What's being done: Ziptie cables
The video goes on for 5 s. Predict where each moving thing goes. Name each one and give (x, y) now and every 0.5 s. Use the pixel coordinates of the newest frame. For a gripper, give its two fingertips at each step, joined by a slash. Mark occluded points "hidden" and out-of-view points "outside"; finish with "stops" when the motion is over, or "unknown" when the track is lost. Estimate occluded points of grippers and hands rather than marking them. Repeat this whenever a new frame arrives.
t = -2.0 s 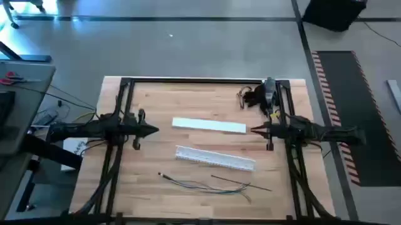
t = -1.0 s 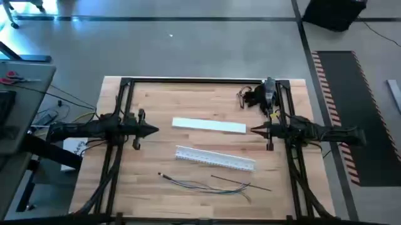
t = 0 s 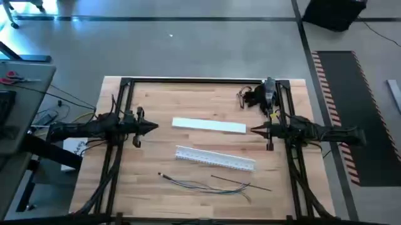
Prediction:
white duct cover: (209, 125) (209, 125) (209, 125) (209, 125) (209, 125) (207, 120) (206, 116) (204, 111) stops
white slotted cable duct: (215, 158) (215, 158) (215, 158) (215, 158) (215, 158) (212, 145) (209, 132) (207, 119) stops
left gripper: (159, 125)/(159, 126) (161, 132)/(161, 136) (169, 137)/(169, 144) (189, 151)/(187, 161) (192, 148)/(190, 160) (190, 138)/(189, 149) (188, 128)/(187, 137) (186, 117)/(186, 126) (180, 127)/(179, 139) (169, 163)/(163, 173) (169, 172)/(165, 179)

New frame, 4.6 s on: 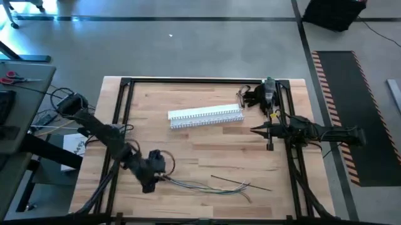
multicolored wire bundle: (206, 187) (208, 187) (210, 187) (224, 181) (252, 130) (238, 142) (226, 147) (210, 154) stops
left gripper: (167, 171)/(160, 181) (170, 172)/(166, 179) (173, 173)/(172, 176) (200, 164)/(199, 166) (229, 123)/(229, 125) (220, 134)/(219, 136) (201, 142)/(200, 144) (179, 148)/(178, 150) (175, 150)/(174, 152) (175, 149)/(175, 151) (179, 150)/(179, 152)

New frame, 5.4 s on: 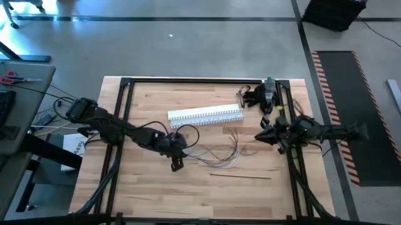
multicolored wire bundle: (214, 157) (211, 153) (207, 151) (206, 151) (205, 149) (204, 148) (204, 147) (204, 146) stops
left gripper: (187, 154)/(187, 156) (183, 148)/(182, 149) (179, 145)/(178, 147) (177, 145)/(177, 147) (175, 146)/(174, 148) (173, 147)/(173, 149) (173, 148)/(172, 150) (173, 148)/(172, 150) (173, 148)/(172, 150) (177, 151)/(175, 160) (197, 163)/(196, 172)
right gripper: (254, 137)/(255, 139) (233, 137)/(236, 148) (193, 137)/(195, 152) (184, 141)/(185, 156) (195, 142)/(197, 153) (203, 143)/(204, 152) (209, 142)/(210, 149) (217, 141)/(218, 146) (225, 135)/(226, 143) (226, 146)/(227, 161) (241, 165)/(243, 179)

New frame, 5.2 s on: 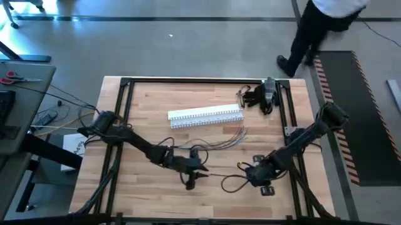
multicolored wire bundle: (206, 144) (206, 144) (206, 144) (206, 145) (206, 146) (206, 146) (207, 145) (210, 141) (213, 144) (217, 146) (218, 147)
black zip tie: (240, 176) (235, 177) (225, 171) (220, 164) (217, 164) (216, 166) (216, 165) (215, 165) (214, 166) stops
left gripper: (209, 170)/(209, 176) (209, 177)/(209, 180) (202, 180)/(201, 182) (199, 175)/(196, 180) (190, 161)/(187, 169) (179, 145)/(176, 154) (177, 143)/(175, 149) (180, 141)/(179, 143) (184, 142)/(183, 144) (187, 144)/(186, 146) (189, 144)/(188, 146)
right gripper: (253, 171)/(255, 183) (251, 171)/(252, 177) (242, 161)/(243, 163) (234, 152)/(234, 154) (227, 147)/(229, 152) (222, 142)/(224, 149) (223, 142)/(224, 147) (222, 139)/(223, 142) (217, 136)/(218, 145) (212, 133)/(213, 147) (207, 133)/(208, 148)

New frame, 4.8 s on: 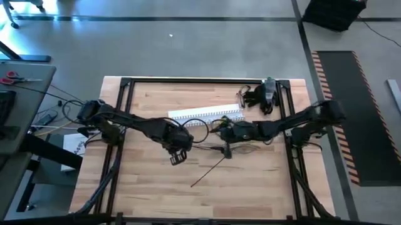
multicolored wire bundle: (219, 148) (217, 146) (216, 142) (226, 138) (234, 154) (229, 163) (226, 164) (224, 164) stops
black zip tie: (212, 168) (211, 168) (211, 166) (215, 162) stops
left gripper: (189, 144)/(189, 146) (188, 144)/(188, 146) (187, 141)/(187, 145) (195, 137)/(194, 142) (206, 146)/(205, 148) (204, 146)/(204, 149) (204, 146)/(203, 150) (201, 144)/(198, 155) (197, 150)/(194, 162) (195, 164)/(190, 175) (190, 178)/(187, 184)
right gripper: (209, 132)/(210, 148) (204, 135)/(205, 148) (205, 137)/(206, 143) (222, 135)/(223, 138) (239, 156)/(240, 158) (222, 163)/(223, 165) (222, 164)/(224, 167) (228, 163)/(231, 172) (237, 152)/(239, 164) (234, 144)/(232, 152) (216, 159)/(218, 167)

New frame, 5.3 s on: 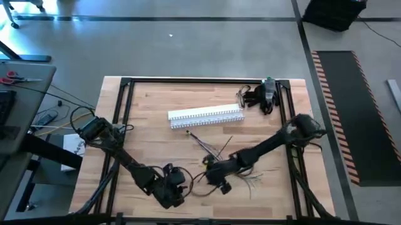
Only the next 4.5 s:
black zip tie: (215, 159) (215, 159) (215, 159) (212, 161) (209, 165) stops
left gripper: (187, 186)/(184, 190) (188, 185)/(187, 188) (188, 184)/(187, 186) (189, 180)/(188, 183) (191, 178)/(191, 180) (195, 177)/(195, 179) (198, 177)/(198, 179) (200, 176)/(199, 179) stops
right gripper: (205, 169)/(209, 176) (197, 172)/(200, 177) (197, 173)/(199, 175) (197, 171)/(199, 173) (196, 172)/(198, 174) (195, 176)/(197, 178) (196, 178)/(197, 180) stops

